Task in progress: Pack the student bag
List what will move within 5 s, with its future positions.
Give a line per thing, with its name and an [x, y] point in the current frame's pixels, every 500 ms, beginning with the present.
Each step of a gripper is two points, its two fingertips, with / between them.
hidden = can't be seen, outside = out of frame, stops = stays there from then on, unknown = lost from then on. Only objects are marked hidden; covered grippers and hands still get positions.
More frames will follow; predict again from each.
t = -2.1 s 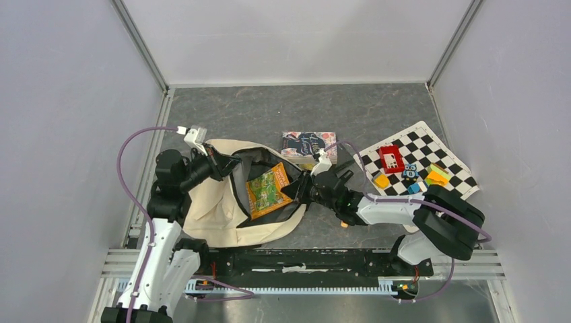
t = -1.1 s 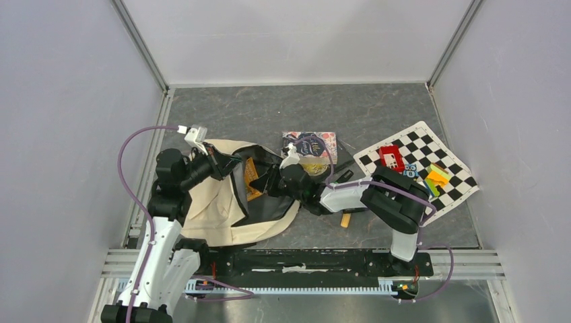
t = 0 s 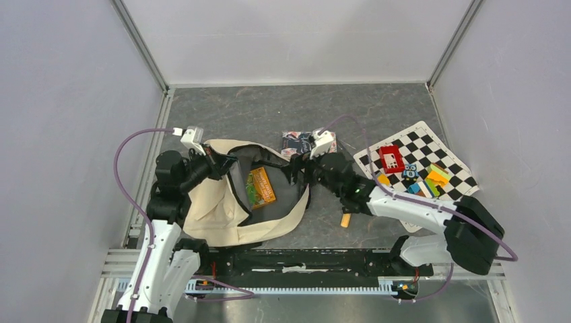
robot's right gripper: [283, 166]/[304, 157] [323, 149]/[344, 142] [325, 142]/[342, 137] [319, 138]/[331, 134] [333, 135]/[336, 134] [331, 142]/[347, 136] [325, 142]/[335, 139] [336, 144]/[336, 144] [347, 135]/[347, 135] [341, 153]/[342, 153] [330, 160]/[336, 155]

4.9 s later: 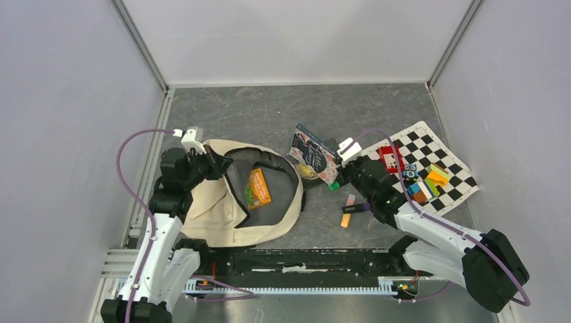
floral navy and pink book: [315, 154] [309, 156] [311, 157] [317, 155] [317, 146] [284, 170] [281, 186] [266, 183] [263, 186] [252, 185] [256, 186]
robot's right gripper: [334, 158]/[337, 156] [316, 163]/[328, 151] [305, 153]/[315, 143] [312, 151]/[315, 147] [322, 129]/[327, 125] [283, 174]/[286, 172] [283, 181]/[287, 181] [267, 176]/[270, 176] [267, 184]/[271, 185] [246, 181]/[252, 182] [258, 188]/[274, 186]

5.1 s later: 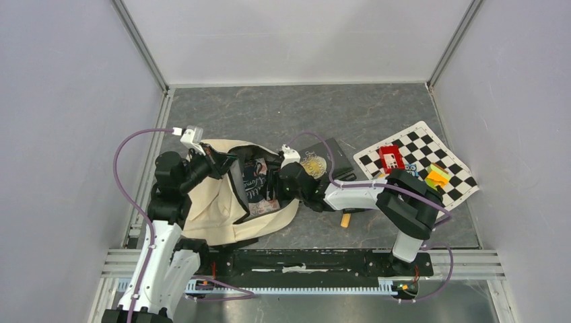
floral navy and pink book: [257, 186] [250, 186] [239, 186] hidden hidden hidden hidden hidden hidden hidden hidden
robot's left gripper: [237, 155]/[237, 155] [237, 155]/[237, 155] [237, 155]/[237, 155] [232, 155]/[235, 155] [240, 148]/[261, 152] [306, 170]/[329, 174] [311, 181]/[335, 180] [300, 183]/[322, 178] [291, 184]/[313, 177] [293, 183]/[314, 175] [295, 178]/[316, 171]
robot's right gripper: [261, 190]/[276, 188] [256, 194]/[263, 193] [238, 194]/[243, 192] [247, 183]/[265, 170] [319, 150]/[341, 142] [348, 150]/[368, 150] [348, 149]/[368, 149] [343, 156]/[361, 154] [339, 160]/[354, 157] [335, 160]/[349, 158] [334, 159]/[346, 158]

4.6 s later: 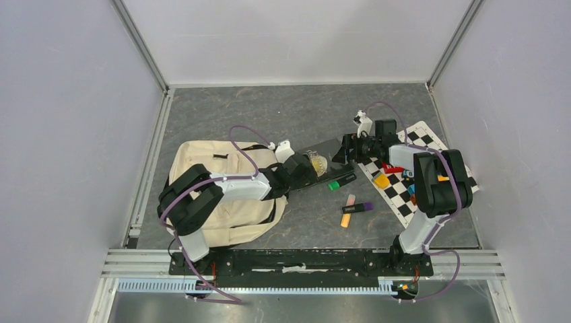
black book with gold moon: [320, 163] [322, 159] [320, 156] [301, 162] [287, 172] [283, 177] [282, 175] [282, 176] [287, 188] [295, 201] [300, 198]
robot's left gripper: [294, 181]/[315, 173] [295, 176]/[316, 171] [299, 157]/[321, 153] [284, 164]/[307, 161] [263, 181]/[284, 174] [250, 195]/[270, 184] [263, 194]/[274, 186] [262, 183]/[265, 182] [270, 195]/[272, 197] [274, 207]/[276, 209] [272, 205]/[274, 209]
robot's right gripper: [332, 160]/[346, 158] [335, 162]/[347, 161] [333, 163]/[345, 164] [304, 165]/[314, 163] [289, 176]/[299, 172] [288, 176]/[297, 172] [286, 177]/[296, 173] [288, 177]/[301, 171] [291, 172]/[298, 153] [295, 198]/[292, 180] [297, 205]/[296, 202]

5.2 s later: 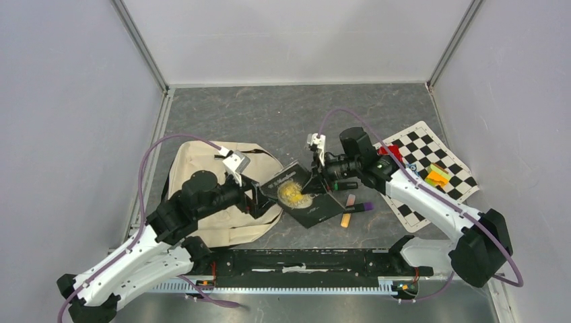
black book with gold moon: [302, 195] [337, 159] [340, 156] [339, 156] [337, 158] [328, 166] [314, 178] [289, 187] [278, 181] [267, 183] [256, 190]
robot's left gripper: [261, 185]/[278, 199] [266, 185]/[291, 192] [268, 195]/[290, 205] [260, 193]/[283, 202] [260, 194]/[282, 203] [244, 182]/[266, 186] [237, 177]/[237, 177] [231, 180]/[231, 180] stops
robot's right gripper: [301, 190]/[302, 187] [336, 152]/[340, 151] [340, 148]/[344, 147] [340, 148]/[344, 147] [340, 148]/[344, 147] [338, 149]/[342, 148] [315, 170]/[317, 169] [287, 183]/[289, 183] [281, 167]/[283, 167] [278, 190]/[281, 190] [264, 185]/[267, 185]

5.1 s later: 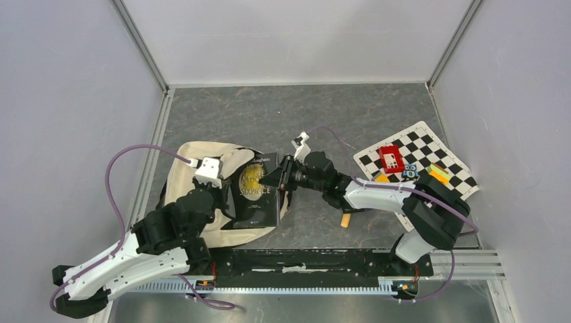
cream backpack: [226, 193] [224, 194] [221, 193] [217, 193] [215, 193] [214, 193] [214, 193] [213, 193] [215, 193] [215, 194] [219, 202]
black book with gold moon: [253, 191] [247, 191] [242, 191] [238, 191] [231, 192] [227, 193] [227, 193] hidden hidden hidden hidden
robot's left gripper: [229, 179]/[229, 179] [234, 180]/[234, 180] [237, 180]/[237, 180] [236, 180]/[236, 180] [237, 180]/[237, 180] [239, 181]/[239, 181] [241, 183]/[241, 183] [248, 190]/[272, 199] [211, 166]/[237, 163] [208, 164]/[233, 164] [217, 161]/[241, 161]
robot's right gripper: [260, 182]/[263, 182] [244, 181]/[247, 181] [223, 179]/[228, 178] [236, 191]/[249, 185] [232, 191]/[236, 189] [227, 198]/[233, 195] [255, 196]/[266, 187] [293, 176]/[310, 166] [263, 164]/[278, 152] [264, 192]/[264, 192] [269, 212]/[275, 207]

